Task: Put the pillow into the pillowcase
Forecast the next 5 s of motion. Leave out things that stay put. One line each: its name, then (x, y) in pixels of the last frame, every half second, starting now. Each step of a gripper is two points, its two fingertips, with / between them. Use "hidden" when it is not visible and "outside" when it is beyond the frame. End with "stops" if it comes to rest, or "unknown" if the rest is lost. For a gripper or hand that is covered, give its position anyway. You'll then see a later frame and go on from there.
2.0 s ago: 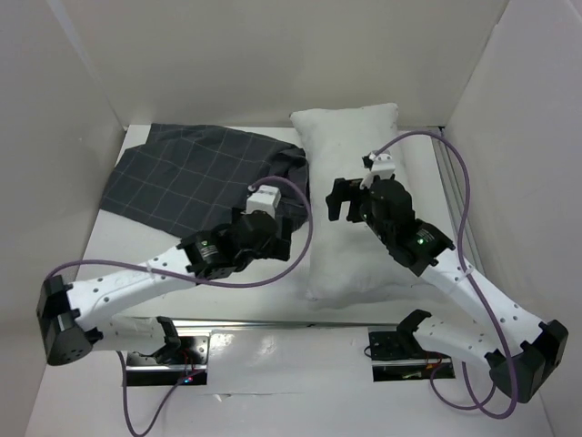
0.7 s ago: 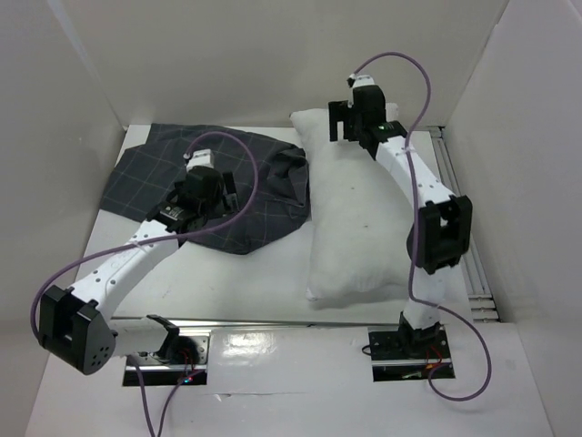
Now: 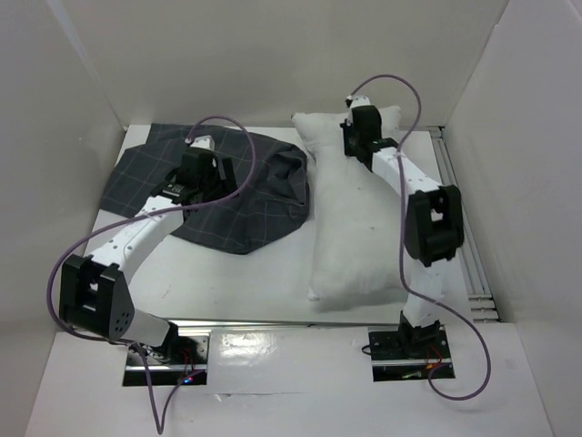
white pillow: (360, 208) (383, 209) (390, 221) (392, 221) (396, 219) (398, 218) (399, 218) (401, 219) (400, 221) (386, 233) (375, 240)
dark checked pillowcase: (210, 184) (210, 184) (210, 184) (213, 185) (223, 190) (226, 192) (226, 192) (226, 192) (225, 191) (221, 190) (214, 188)
robot's left gripper: (206, 194)/(235, 189) (241, 199)/(261, 199) (249, 209)/(264, 209) (272, 214)/(272, 214) (289, 264)/(313, 280) (285, 206)/(313, 214) (281, 192)/(308, 197) (297, 192)/(319, 197) (297, 184)/(297, 184) (291, 168)/(291, 168) (272, 155)/(272, 155)
robot's right gripper: (350, 145)/(351, 145) (370, 140)/(371, 140) (372, 153)/(373, 153) (382, 155)/(383, 155) (392, 154)/(393, 154) (399, 155)/(400, 156) (400, 158)/(401, 158) (402, 162)/(403, 162) (401, 168)/(402, 169) (379, 195)/(380, 195) (352, 199)/(353, 199)

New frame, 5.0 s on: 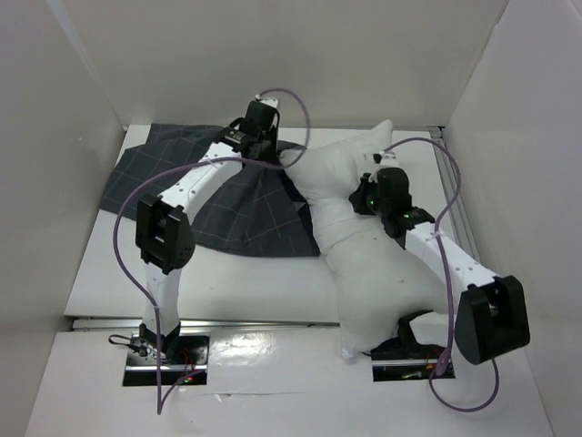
white pillow: (376, 239) (364, 242) (355, 247) (352, 249) (352, 247) (347, 249) (341, 255) (327, 271) (326, 282) (325, 288) (326, 288)
dark checked pillowcase: (215, 188) (208, 187) (205, 188) (201, 192) (200, 192) (198, 193) (194, 195) (186, 207) (186, 213) (185, 223) (185, 223)
robot's left gripper: (272, 155)/(272, 155) (268, 150)/(268, 150) (273, 159)/(273, 159) (265, 176)/(265, 176) (253, 175)/(253, 175) (257, 167)/(257, 167) (261, 160)/(261, 160) (268, 167)/(268, 167) (275, 172)/(275, 172) (265, 177)/(265, 177) (273, 176)/(273, 176)
robot's right gripper: (352, 199)/(352, 199) (333, 196)/(334, 196) (306, 204)/(307, 204) (278, 220)/(305, 206) (321, 168)/(349, 163) (302, 155)/(321, 149) (301, 179)/(301, 179) (261, 212)/(261, 212) (263, 218)/(263, 218) (260, 231)/(260, 231) (260, 238)/(260, 238)

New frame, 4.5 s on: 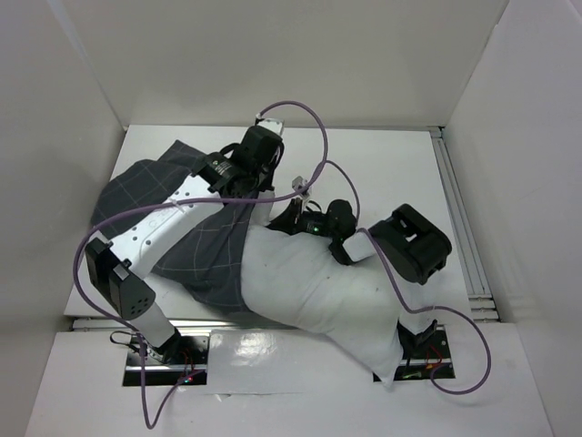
white pillow: (325, 288) (326, 288) (327, 288) (331, 280) (337, 268) (342, 257) (342, 257) (342, 257) (347, 263) (360, 255) (362, 248)
dark checked pillowcase: (185, 223) (185, 223) (184, 223) (191, 215) (203, 203) (214, 192) (214, 192) (218, 189) (221, 191) (260, 178) (264, 175)
robot's left gripper: (265, 177)/(265, 177) (273, 176)/(273, 176) (281, 197)/(281, 197) (308, 194)/(308, 194) (314, 173)/(314, 173) (303, 148)/(303, 148) (303, 145)/(303, 145) (319, 139)/(319, 139) (327, 217)/(327, 217) (319, 221)/(320, 223) (309, 225)/(331, 241)
robot's right gripper: (260, 231)/(260, 231) (260, 238)/(260, 238) (254, 231)/(254, 231) (292, 177)/(292, 177) (306, 182)/(322, 178) (319, 157)/(340, 155) (294, 171)/(299, 169) (293, 171)/(293, 171) (300, 188)/(300, 188) (322, 159)/(322, 159) (334, 157)/(358, 161)

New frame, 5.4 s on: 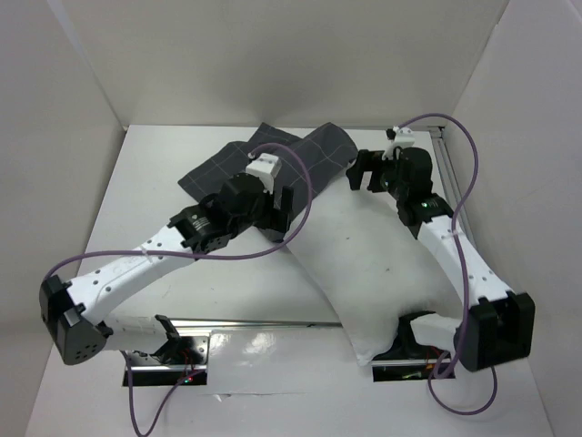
white pillow: (362, 248) (362, 248) (361, 248) (352, 235) (337, 221) (317, 229) (311, 231) stops
dark checked pillowcase: (267, 175) (268, 175) (267, 172) (256, 166) (220, 178) (196, 209) (191, 216) stops
robot's left gripper: (263, 204)/(293, 214) (287, 197)/(308, 207) (282, 184)/(284, 185) (295, 191)/(295, 191) (295, 193)/(295, 193) (282, 217)/(302, 229) (269, 199)/(300, 212) (221, 146)/(252, 149) (226, 126)/(256, 134) (240, 157)/(253, 163) (241, 151)/(241, 151)
robot's right gripper: (347, 171)/(376, 169) (330, 206)/(357, 197) (321, 220)/(347, 210) (317, 204)/(317, 204) (310, 173)/(310, 173) (284, 209)/(285, 209) (283, 199)/(312, 194) (294, 193)/(322, 178) (297, 177)/(321, 161) (295, 172)/(312, 155) (280, 180)/(280, 180)

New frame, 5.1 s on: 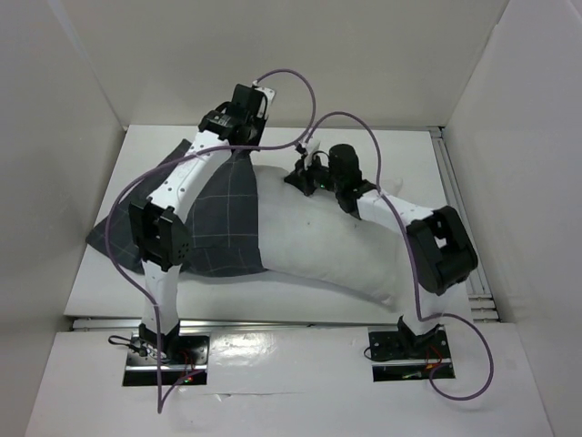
white pillow: (310, 231) (331, 228) (335, 234) (345, 238) (345, 235) (347, 230) (346, 221) (351, 226) (357, 231) (364, 235) (371, 238)
dark checked pillowcase: (188, 216) (225, 173) (232, 183) (231, 193) (233, 188) (244, 176) (262, 154) (283, 153) (304, 151) (313, 152) (317, 153)
robot's left gripper: (251, 143)/(251, 143) (302, 137)/(302, 137) (319, 187)/(319, 187) (308, 180)/(308, 180) (293, 161)/(293, 161) (291, 155)/(291, 155) (333, 133)/(333, 133) (338, 203)/(338, 203) (365, 210)/(365, 210) (357, 271)/(367, 303) (276, 204)/(303, 216)
robot's right gripper: (285, 178)/(285, 178) (302, 174)/(302, 174) (306, 174)/(311, 171) (317, 183)/(344, 159) (308, 196)/(318, 170) (286, 195)/(286, 195) (310, 167)/(310, 167) (327, 174)/(327, 174) (353, 166)/(353, 166) (364, 159)/(384, 173) (364, 166)/(395, 177)

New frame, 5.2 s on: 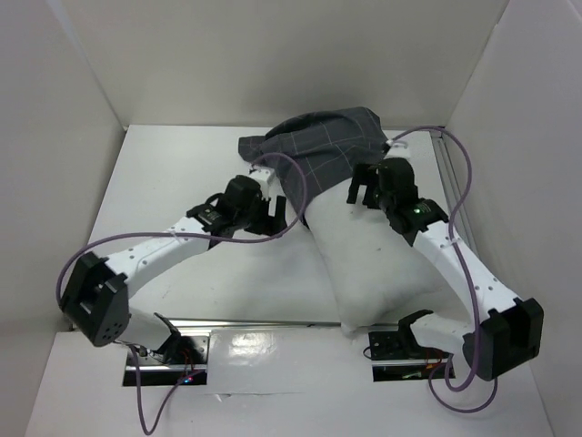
white pillow: (375, 239) (375, 239) (375, 239) (369, 233) (353, 210) (322, 217) (311, 225) (308, 230) (306, 233) (304, 229) (302, 221)
dark checked pillowcase: (318, 154) (321, 152) (321, 152) (317, 151) (273, 159) (210, 209) (195, 236) (195, 253) (195, 264) (198, 247) (202, 216)
robot's left gripper: (261, 220)/(287, 227) (287, 226)/(309, 232) (299, 221)/(301, 221) (296, 219)/(297, 219) (298, 207)/(299, 208) (306, 233)/(307, 234) (293, 215)/(318, 233) (240, 168)/(270, 169) (259, 192)/(260, 192) (274, 179)/(274, 179) (300, 163)/(300, 163)
robot's right gripper: (351, 189)/(382, 192) (335, 211)/(366, 203) (324, 197)/(356, 185) (331, 215)/(345, 208) (329, 167)/(329, 167) (303, 176)/(303, 176) (285, 205)/(286, 204) (292, 212)/(321, 203) (340, 187)/(371, 191) (339, 195)/(351, 195) (332, 201)/(333, 201)

